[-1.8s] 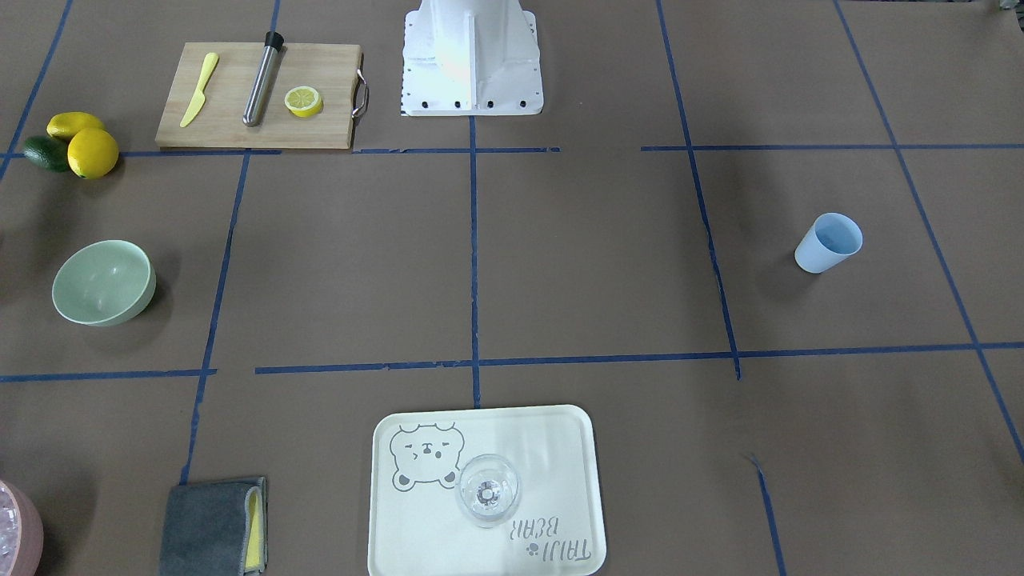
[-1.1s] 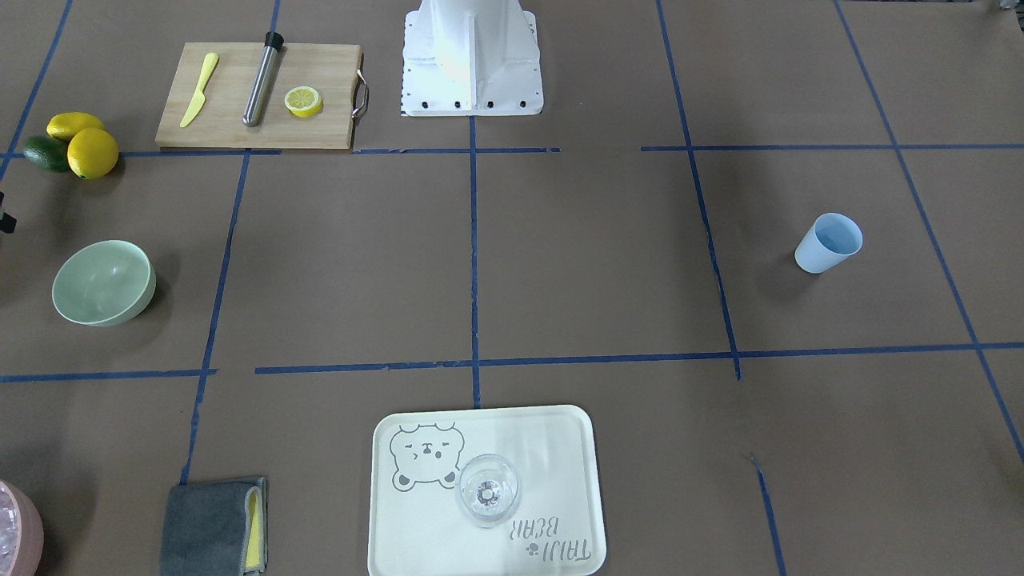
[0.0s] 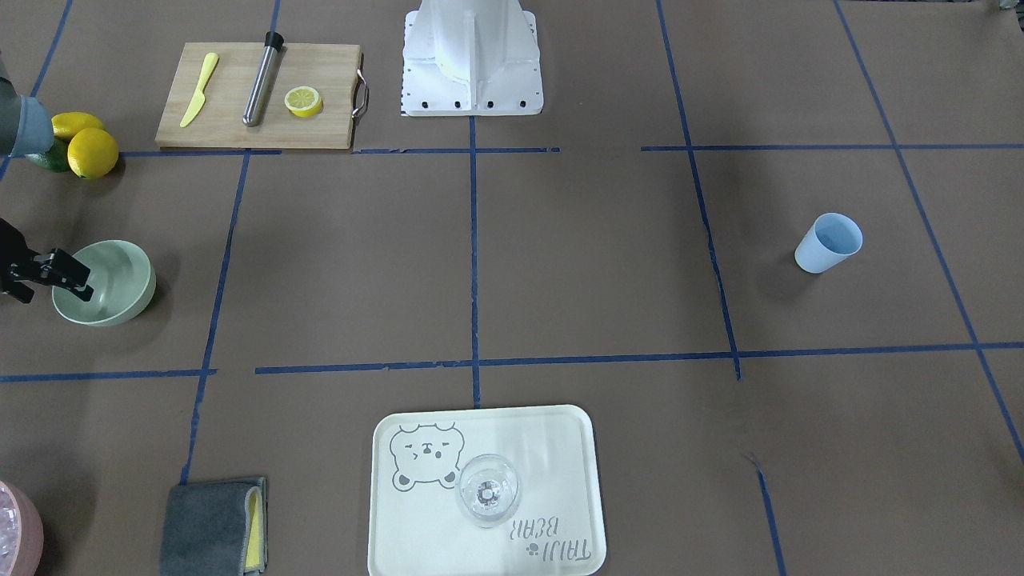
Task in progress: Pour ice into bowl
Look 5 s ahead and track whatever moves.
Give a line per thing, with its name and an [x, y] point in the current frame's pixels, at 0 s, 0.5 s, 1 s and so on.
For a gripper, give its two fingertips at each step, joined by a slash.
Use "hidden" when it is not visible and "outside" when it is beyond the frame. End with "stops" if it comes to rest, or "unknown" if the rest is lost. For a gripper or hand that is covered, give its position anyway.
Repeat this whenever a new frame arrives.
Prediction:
green bowl: [104, 283] [113, 276] [122, 269] [230, 260] [400, 247] [519, 232] [526, 239] stops
robot's left gripper: outside outside outside outside outside outside outside/[1011, 224] outside/[987, 230] [1001, 238]/[936, 225] [956, 202]/[904, 192] [925, 196]/[872, 191]
robot's right gripper: [89, 297]/[35, 299] [80, 294]/[67, 294] [91, 272]/[89, 272] [196, 275]/[193, 275] [379, 240]/[377, 240] [479, 235]/[477, 235] [486, 240]/[484, 239] [501, 238]/[473, 235] [488, 240]/[433, 237] [453, 246]/[397, 245] [451, 246]/[394, 245]

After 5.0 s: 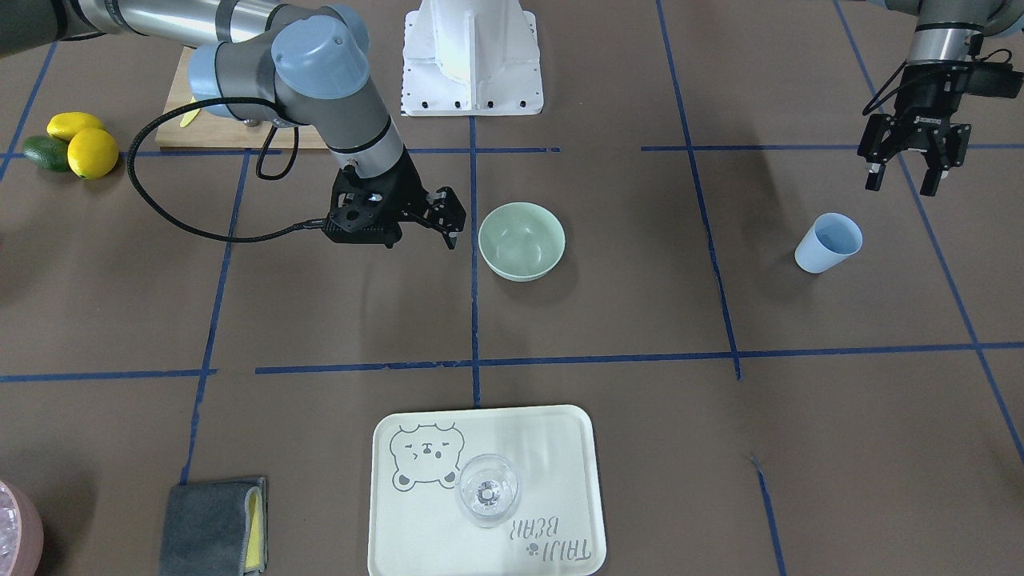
light blue cup: [829, 243] [829, 243] [829, 243] [829, 243] [829, 243] [830, 244] [831, 245] [832, 247] [835, 248] [839, 250] [804, 248]
robot's left gripper: [927, 196]/[874, 191] [884, 195]/[832, 193] [856, 200]/[805, 202] [853, 215]/[802, 219] [837, 228]/[788, 232] [849, 235]/[800, 241] [854, 242]/[805, 249] [859, 250]/[810, 258] [853, 260]/[805, 269] [855, 270]/[818, 277] [826, 266]/[784, 266]
robot's right gripper: [451, 245]/[394, 245] [428, 253]/[370, 251] [334, 277]/[275, 270] [295, 284]/[234, 279] [287, 282]/[227, 277] [286, 276]/[225, 272] [284, 275]/[224, 271] [280, 267]/[219, 263] stops

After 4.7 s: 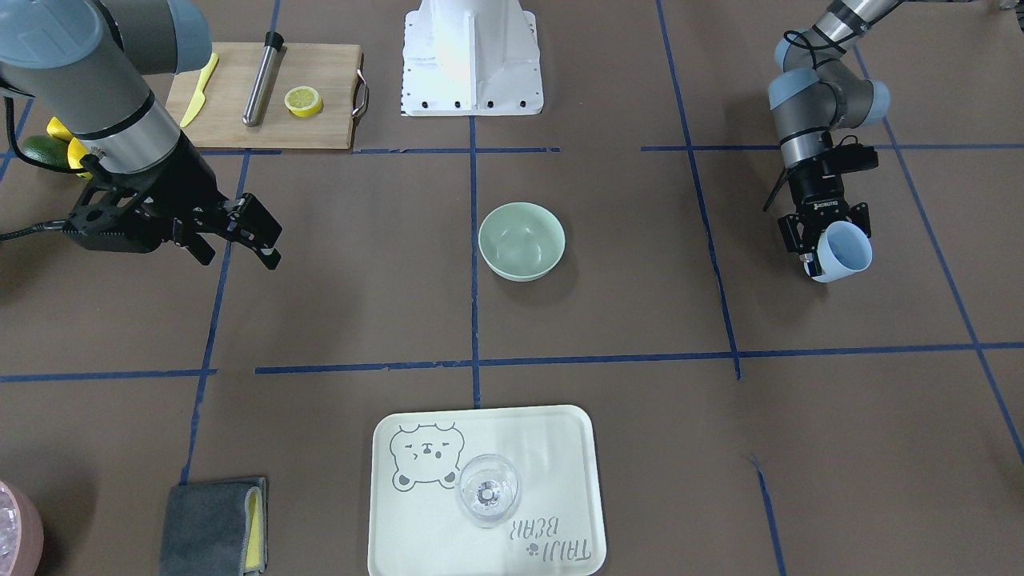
light blue cup: [840, 251] [781, 246] [721, 241] [670, 235] [622, 229] [574, 222] [574, 225] [574, 228] [574, 226] [572, 222] [573, 217]
robot's left gripper: [851, 270]/[813, 275] [804, 265]/[761, 263] [741, 267]/[695, 265] [667, 256]/[620, 256] [610, 245]/[569, 247] [596, 243]/[564, 249] [583, 239]/[567, 248] [578, 241]/[579, 251] [575, 243]/[584, 251] [571, 238]/[586, 246] [568, 231]/[581, 240]
robot's right gripper: [274, 265]/[214, 261] [268, 268]/[207, 263] [252, 273]/[192, 266] [233, 274]/[172, 267] [225, 277]/[165, 269] [220, 278]/[159, 271] stops

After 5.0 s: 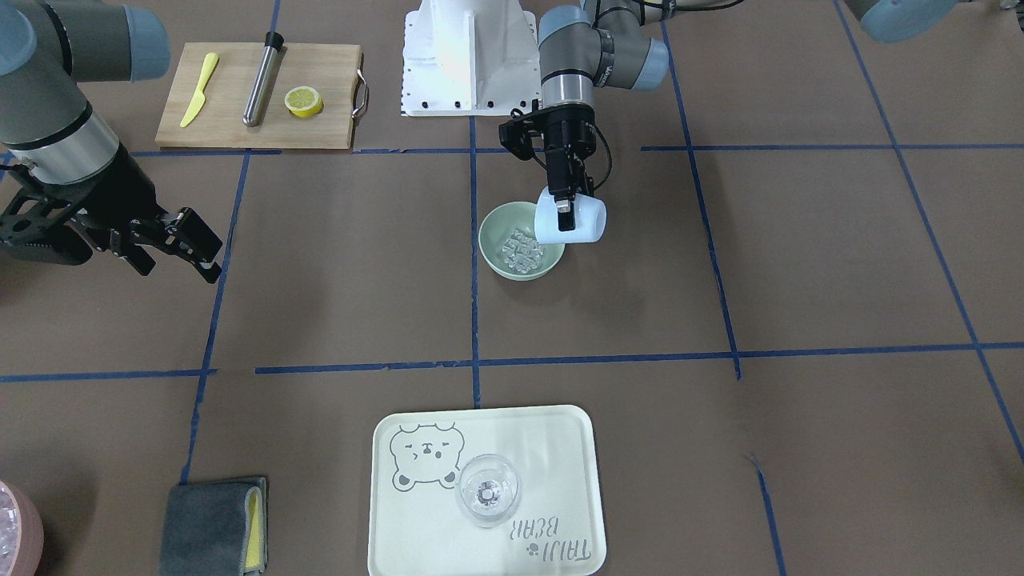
light blue cup: [571, 218] [614, 214] [656, 210] [706, 208] [763, 208] [819, 208] [835, 213] [835, 219] [834, 223] stops
robot's left gripper: [567, 232]/[581, 241] [615, 224]/[605, 238] [685, 222]/[649, 234] [724, 233]/[681, 239] [775, 231]/[731, 231] [843, 230]/[803, 229] [848, 237]/[809, 237] [846, 245]/[808, 245] stops

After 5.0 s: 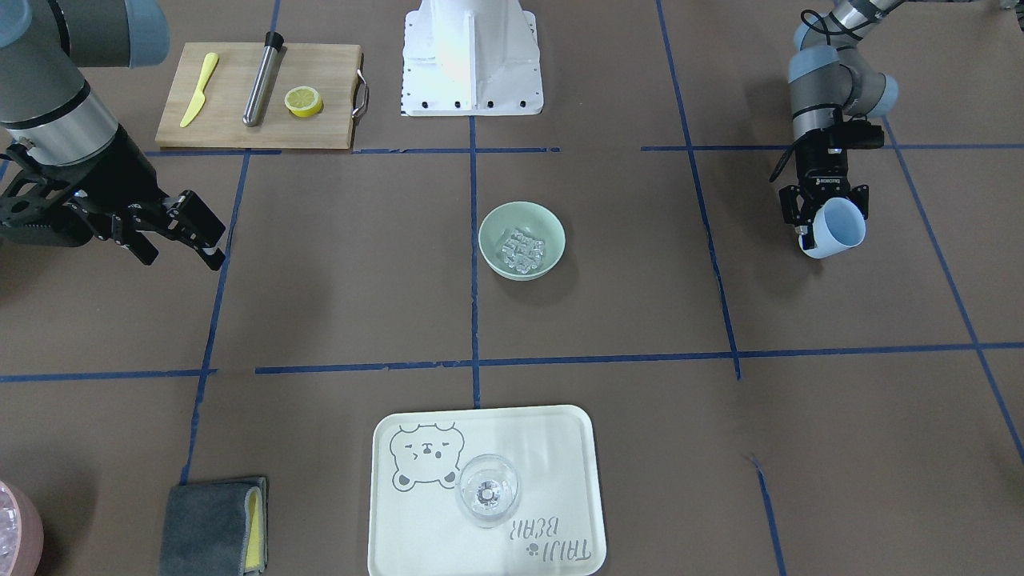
robot's left gripper: [847, 249]/[811, 250] [846, 250]/[810, 251] [849, 247]/[806, 249] [853, 244]/[803, 245] [840, 243]/[790, 242] [845, 233]/[794, 230] [837, 225]/[788, 221] [838, 195]/[788, 189] [863, 172]/[810, 165] [941, 184]/[879, 177] [981, 226]/[914, 215]
robot's right gripper: [219, 265]/[158, 261] [221, 266]/[159, 261] [222, 266]/[160, 262] [222, 266]/[160, 262] [223, 265]/[161, 260] [224, 264]/[163, 259] [226, 256]/[164, 252] [226, 248]/[164, 242] [232, 246]/[169, 240] [276, 231]/[215, 227] [385, 199]/[329, 195]

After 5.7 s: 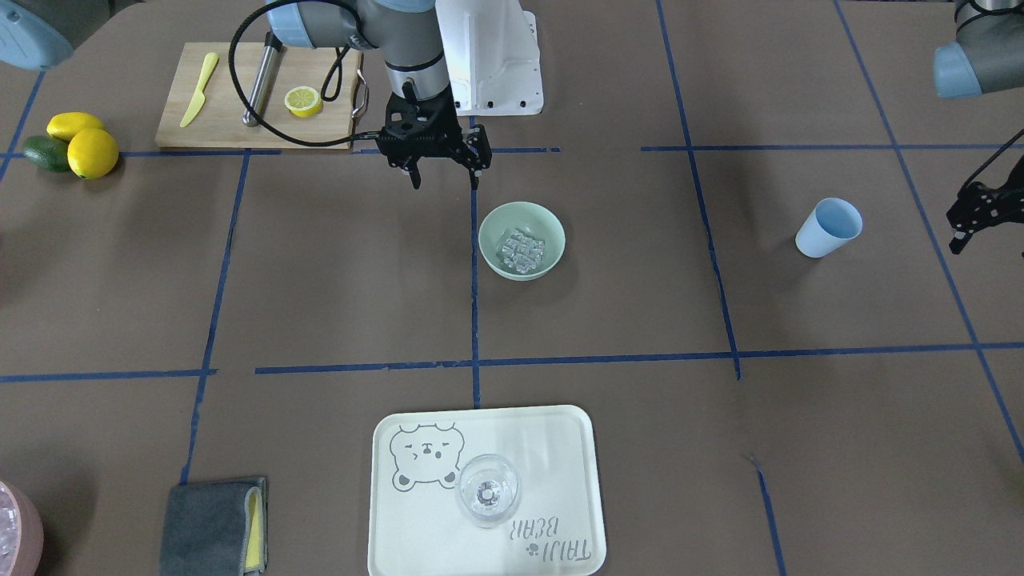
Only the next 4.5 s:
green bowl: [522, 242] [522, 242] [522, 242] [521, 241] [520, 239] [423, 243] [310, 249] [203, 254] [169, 251] [134, 248]
clear ice cubes: [522, 251] [522, 251] [522, 251] [521, 251] [520, 248] [430, 253] [324, 259] [224, 264] [189, 260] [155, 256]
robot's right gripper: [472, 188]/[419, 187] [491, 221]/[436, 224] [491, 233]/[438, 239] [495, 243]/[459, 246] [484, 246]/[480, 246] [451, 240]/[448, 240] [313, 249]/[310, 249] [160, 253]/[157, 253] [92, 243]/[89, 243] [89, 246]/[86, 245]

